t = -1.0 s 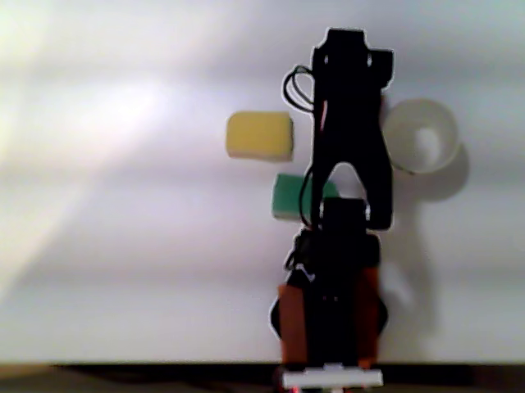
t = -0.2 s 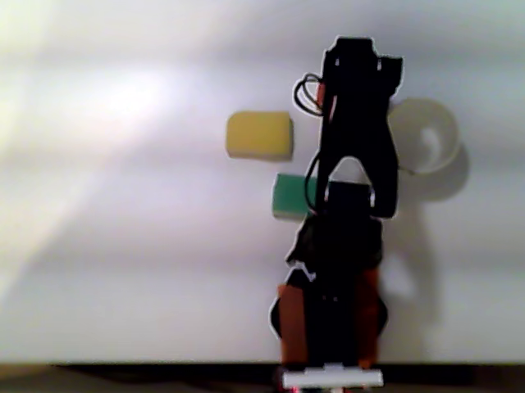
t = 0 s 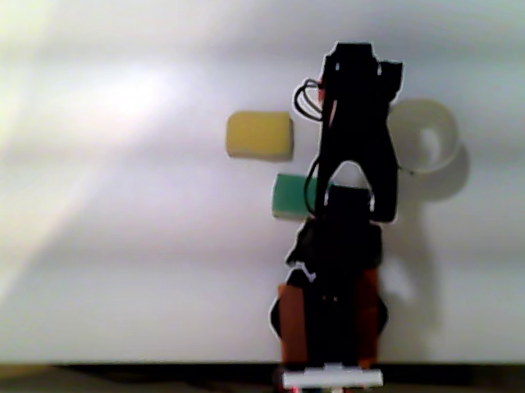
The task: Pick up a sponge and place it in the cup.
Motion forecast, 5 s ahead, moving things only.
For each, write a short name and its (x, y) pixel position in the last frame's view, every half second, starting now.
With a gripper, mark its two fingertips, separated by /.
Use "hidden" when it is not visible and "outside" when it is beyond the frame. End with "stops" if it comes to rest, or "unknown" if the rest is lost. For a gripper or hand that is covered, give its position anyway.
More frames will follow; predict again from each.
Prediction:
red sponge with white stripe: (352, 95) (349, 68) (379, 70) (411, 95) (421, 120) (422, 129) (422, 133) (422, 137) stops
black robot gripper: (353, 88)/(351, 107) (351, 61)/(350, 81) (378, 63)/(375, 83) (410, 87)/(404, 106) (417, 106)/(409, 129) (393, 103)/(389, 135) (363, 94)/(365, 138) (333, 85)/(341, 140) (325, 115)/(334, 157) (326, 146)/(332, 168) (330, 157)/(333, 171)

